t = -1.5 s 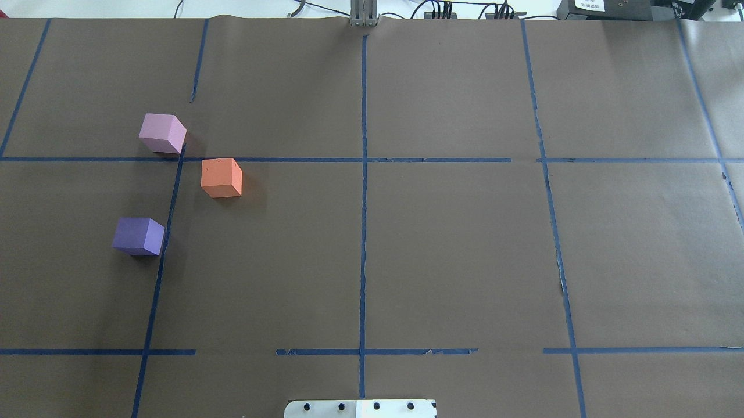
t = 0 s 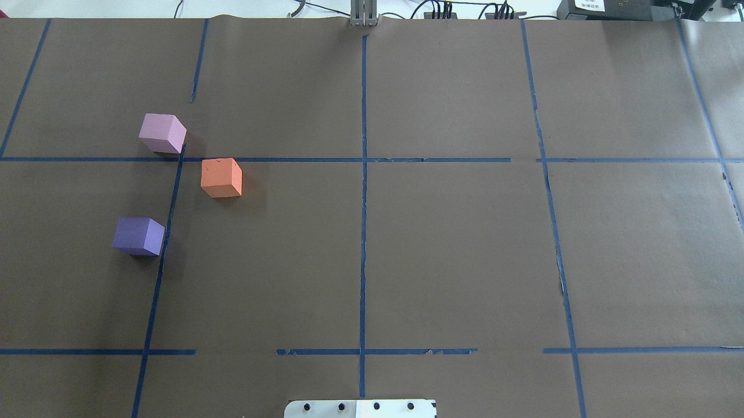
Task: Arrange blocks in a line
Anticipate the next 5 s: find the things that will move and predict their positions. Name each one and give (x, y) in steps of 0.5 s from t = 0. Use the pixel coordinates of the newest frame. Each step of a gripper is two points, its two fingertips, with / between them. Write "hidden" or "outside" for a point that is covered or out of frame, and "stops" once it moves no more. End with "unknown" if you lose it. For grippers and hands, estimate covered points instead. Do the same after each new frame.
robot's left gripper: outside outside outside (39, 132)/(85, 131) (142, 152)/(186, 149) (173, 163)/(216, 159) (193, 171)/(235, 164) (196, 178)/(237, 171) (198, 184)/(239, 178) (201, 185)/(240, 179) (206, 184)/(240, 179)

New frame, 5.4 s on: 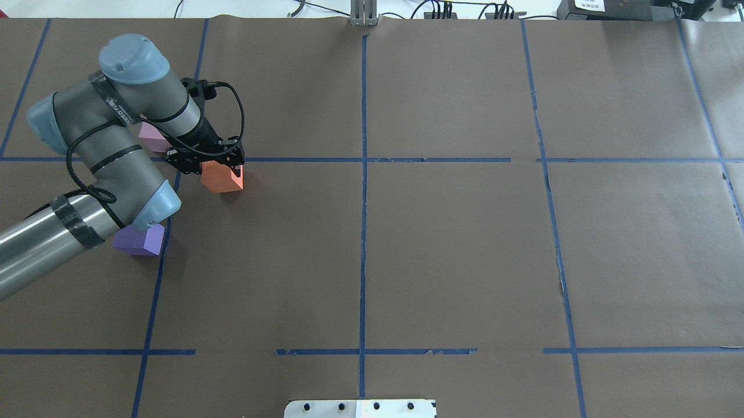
orange block: (221, 173) (182, 141) (117, 130) (122, 150) (132, 166) (139, 179) (142, 183) (144, 186) stops
robot's left gripper: (211, 179)/(238, 175) (172, 143)/(200, 139) (107, 134)/(136, 134) (114, 157)/(142, 159) (121, 167)/(148, 169) (130, 181)/(156, 183) (134, 186)/(160, 187) (136, 190)/(161, 191) (139, 191)/(165, 192) (133, 188)/(170, 190) (131, 187)/(171, 188)

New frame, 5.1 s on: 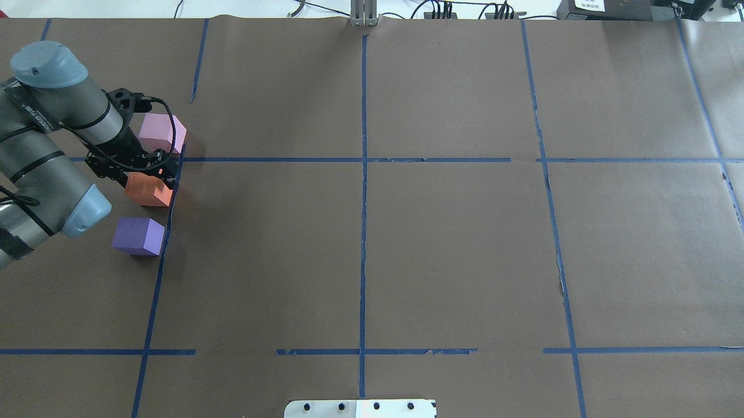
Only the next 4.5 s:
robot's left gripper: (131, 186)/(172, 187) (129, 183)/(170, 183) (117, 169)/(161, 168) (62, 127)/(111, 128) outside/(0, 125) outside outside outside outside outside

